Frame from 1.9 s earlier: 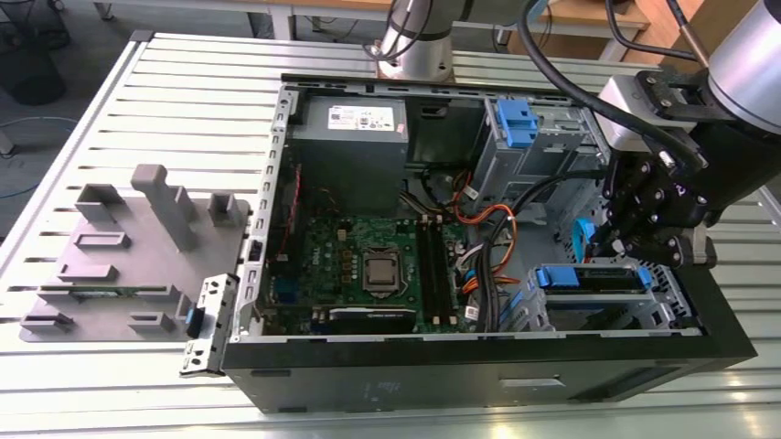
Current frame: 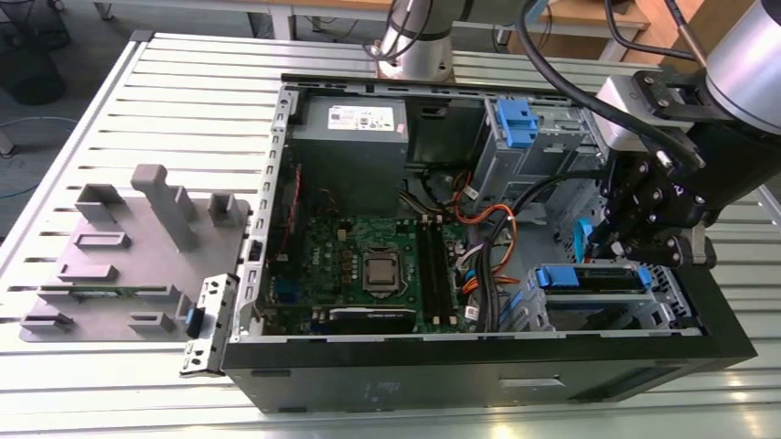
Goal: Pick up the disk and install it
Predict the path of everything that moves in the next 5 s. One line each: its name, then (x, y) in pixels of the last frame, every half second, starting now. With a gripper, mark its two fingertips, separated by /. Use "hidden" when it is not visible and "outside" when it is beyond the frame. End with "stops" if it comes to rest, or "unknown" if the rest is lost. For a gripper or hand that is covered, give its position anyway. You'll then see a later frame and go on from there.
black robot gripper: (587, 250)/(594, 256) (589, 247)/(596, 254) (591, 244)/(598, 253) (593, 242)/(600, 251) (595, 239)/(602, 249) (596, 238)/(603, 249) (597, 237)/(604, 248) (597, 237)/(605, 248) (598, 237)/(605, 248) (598, 240)/(605, 251) (598, 245)/(605, 256)

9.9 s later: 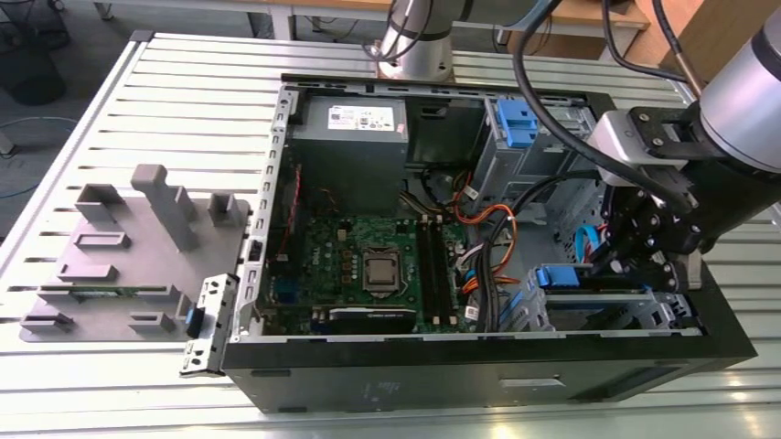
black robot gripper: (591, 260)/(596, 272) (590, 261)/(595, 273) (589, 260)/(594, 274) (589, 258)/(595, 275) (593, 254)/(601, 271) (600, 248)/(608, 265) (607, 241)/(615, 258) (609, 239)/(617, 257) (612, 239)/(621, 257) stops

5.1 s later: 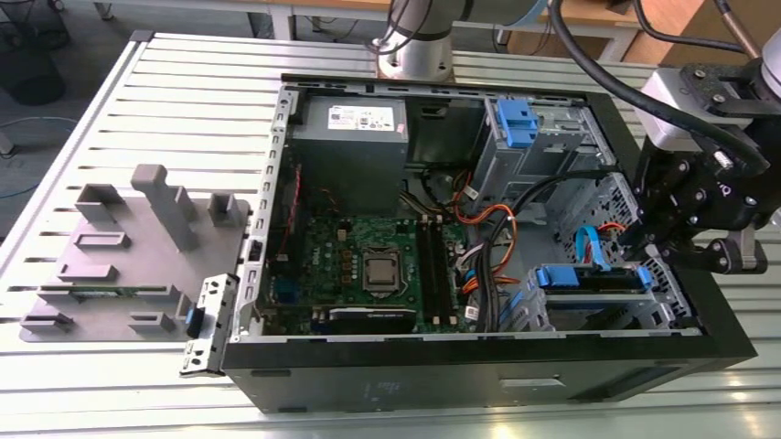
black robot gripper: (619, 239)/(627, 256) (618, 239)/(626, 256) (618, 239)/(627, 256) (619, 239)/(628, 256) (620, 239)/(630, 256) (620, 239)/(630, 256) (618, 236)/(630, 258) (615, 233)/(628, 257) (613, 231)/(624, 255) (611, 228)/(621, 251) (608, 225)/(617, 248)

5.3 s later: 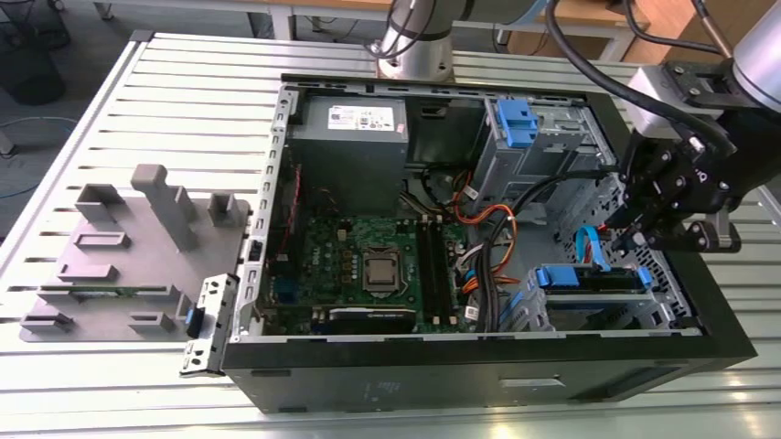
black robot gripper: (607, 223)/(615, 246) (611, 223)/(619, 246) (617, 223)/(626, 245) (622, 223)/(632, 245) (624, 224)/(633, 245) (625, 224)/(634, 245) (626, 224)/(635, 245) (626, 226)/(634, 243) (627, 228)/(632, 241) (625, 230)/(629, 241) (622, 231)/(625, 242)

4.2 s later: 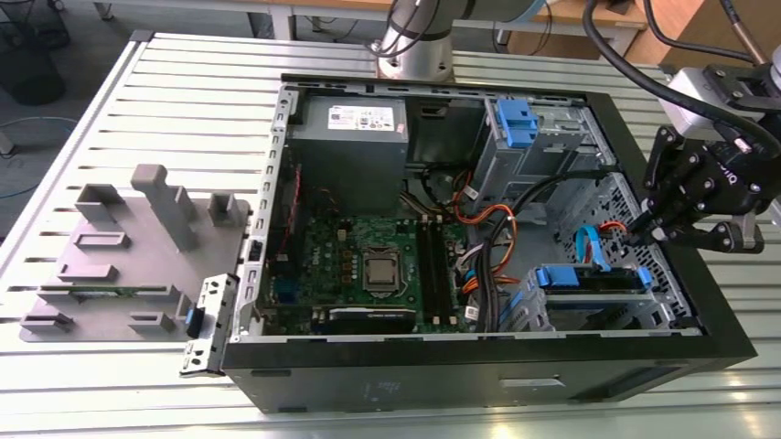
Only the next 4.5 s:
black robot gripper: (627, 229)/(631, 240) (624, 230)/(627, 241) (621, 231)/(624, 242) (619, 234)/(623, 245) (620, 239)/(624, 250) (623, 242)/(626, 253) (624, 244)/(628, 255) (626, 246)/(629, 258) stops

